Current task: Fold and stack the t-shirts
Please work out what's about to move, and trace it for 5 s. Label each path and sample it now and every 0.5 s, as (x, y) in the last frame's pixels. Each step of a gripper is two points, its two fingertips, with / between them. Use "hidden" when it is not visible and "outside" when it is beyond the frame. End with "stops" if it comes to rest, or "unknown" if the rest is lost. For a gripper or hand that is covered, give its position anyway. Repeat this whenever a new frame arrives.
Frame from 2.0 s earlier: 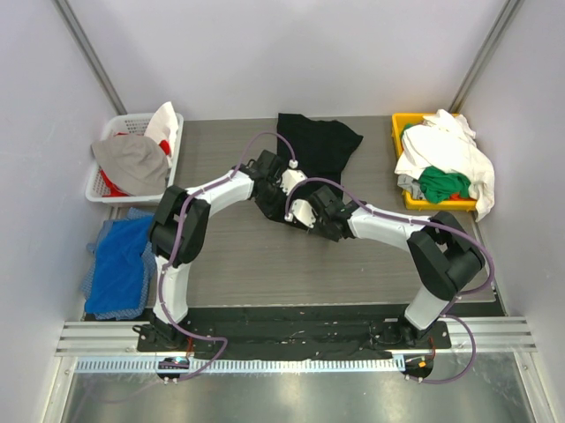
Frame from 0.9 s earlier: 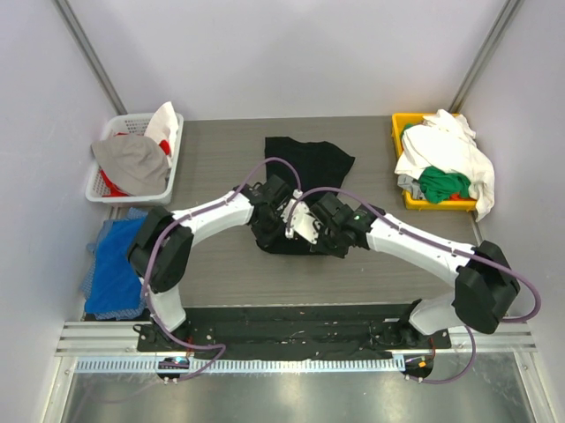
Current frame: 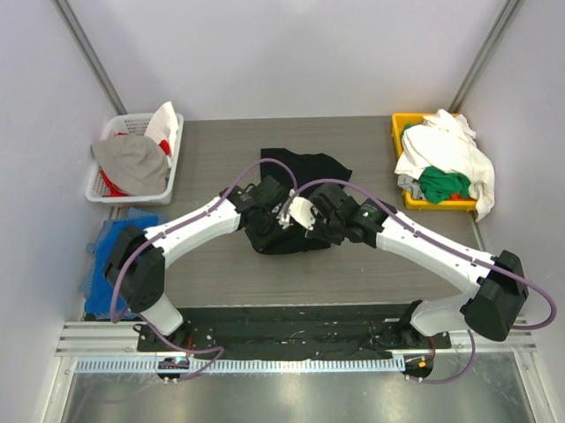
black t-shirt: (296, 201) (297, 191) (298, 181) (300, 171) (303, 161) (307, 155) (309, 158) stops
robot's left gripper: (264, 245)/(264, 246) (267, 188)/(268, 188) (278, 166)/(278, 166) (284, 150)/(284, 150) (284, 134)/(285, 134) (290, 123)/(291, 123) (288, 127)/(295, 132) (275, 107)/(297, 122) (265, 121)/(287, 137) (269, 118)/(292, 134) (282, 131)/(302, 149)
robot's right gripper: (326, 231)/(326, 231) (331, 206)/(331, 206) (335, 184)/(335, 184) (338, 178)/(338, 178) (337, 167)/(337, 167) (344, 158)/(344, 158) (346, 166)/(346, 166) (351, 159)/(356, 152) (353, 150)/(360, 142) (361, 155)/(368, 147) (369, 160)/(376, 152)

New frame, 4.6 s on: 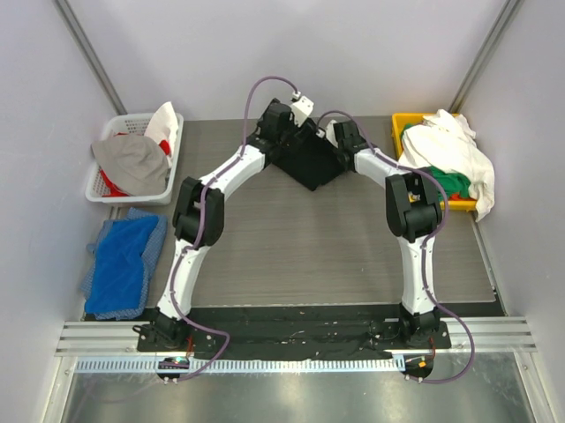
black t-shirt: (311, 157) (312, 158) (313, 161) (307, 192) (298, 224) stops
robot's left gripper: (272, 119)/(294, 136) (285, 133)/(304, 150) (288, 150)/(304, 170) (282, 180)/(296, 202) (269, 217)/(289, 235) (281, 182)/(305, 198) (278, 178)/(302, 195) (268, 170)/(289, 184) (281, 177)/(296, 187) (280, 179)/(293, 187) (281, 180)/(289, 185)
robot's right gripper: (363, 158)/(370, 149) (370, 157)/(379, 149) (377, 152)/(388, 144) (378, 177)/(389, 169) (367, 194)/(377, 186) (365, 203)/(374, 195) (366, 208)/(375, 201) (367, 214)/(376, 207) (368, 217)/(376, 210) stops

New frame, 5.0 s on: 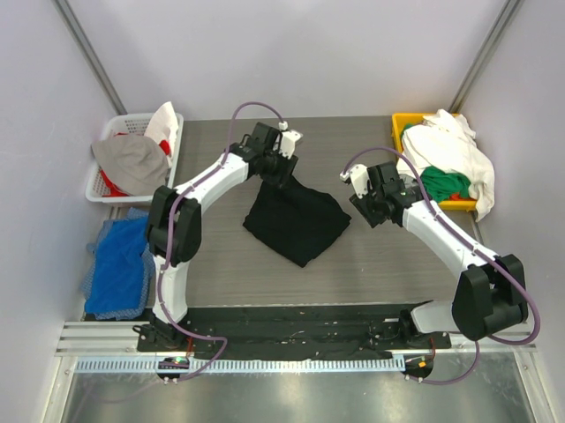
black t-shirt: (296, 221) (296, 220) (293, 213) (290, 207) (287, 203) (284, 198) (280, 195) (275, 189) (270, 187) (269, 188) (262, 184)
robot's left gripper: (281, 180)/(289, 185) (281, 184)/(282, 185) (285, 171)/(285, 171) (281, 163)/(281, 163) (275, 160)/(275, 160) (273, 154)/(273, 154) (266, 153)/(266, 153) (261, 146)/(261, 146) (253, 145)/(253, 145) (246, 148)/(246, 149) (237, 146)/(237, 146)
robot's right gripper: (368, 219)/(376, 212) (369, 221)/(376, 214) (369, 223)/(377, 217) (369, 226)/(377, 219) (369, 227)/(377, 220) (369, 228)/(377, 221) (369, 228)/(376, 222) (369, 228)/(376, 222) (369, 230)/(376, 223) (366, 224)/(373, 218) (351, 207)/(358, 201)

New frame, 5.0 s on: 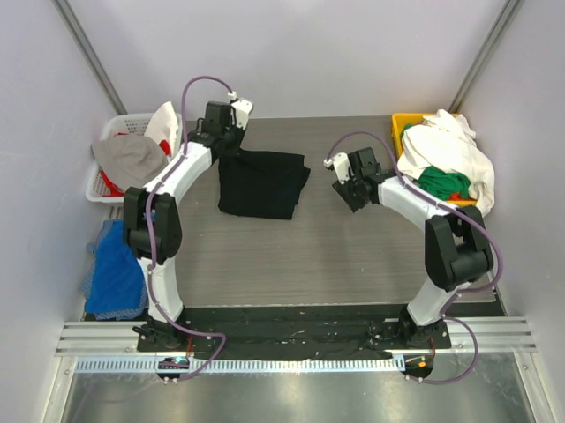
black t-shirt: (262, 184) (262, 186) (262, 186) (262, 186) (262, 185) (261, 182) (260, 181) (259, 181) (256, 182) (250, 186) (258, 193)
robot's left gripper: (237, 146)/(237, 146) (228, 153)/(239, 158) (217, 145)/(242, 155) (225, 150)/(250, 160) (232, 154)/(256, 165) (233, 153)/(255, 164) (228, 147)/(251, 159) (222, 151)/(246, 164) (220, 162)/(242, 177) (219, 165)/(239, 182) (219, 166)/(239, 183)
robot's right gripper: (350, 206)/(357, 200) (329, 194)/(335, 188) (314, 190)/(328, 178) (302, 191)/(319, 183) (299, 189)/(316, 184) (298, 191)/(314, 187) (292, 192)/(306, 189) (284, 185)/(298, 184) (280, 184)/(292, 183) (266, 192)/(276, 191) (275, 198)/(275, 198)

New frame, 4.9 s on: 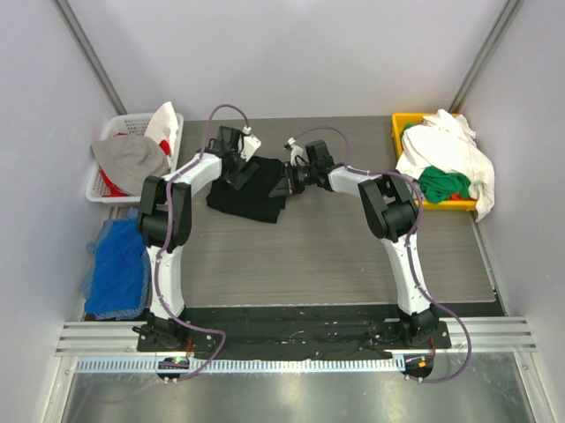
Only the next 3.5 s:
black t-shirt: (248, 189) (290, 206) (351, 235) (385, 241) (418, 247) (444, 251) stops
robot's left gripper: (219, 166)/(239, 183) (216, 152)/(239, 169) (211, 143)/(236, 160) (210, 151)/(234, 168) (209, 159)/(233, 176) (209, 159)/(233, 176) (209, 161)/(233, 178) (206, 164)/(232, 180)
robot's right gripper: (271, 197)/(271, 197) (317, 210)/(317, 209) (381, 238)/(382, 237) (434, 251)/(435, 251) (471, 256)/(472, 255) (484, 257)/(489, 255) (482, 256)/(500, 250) (484, 238)/(506, 233)

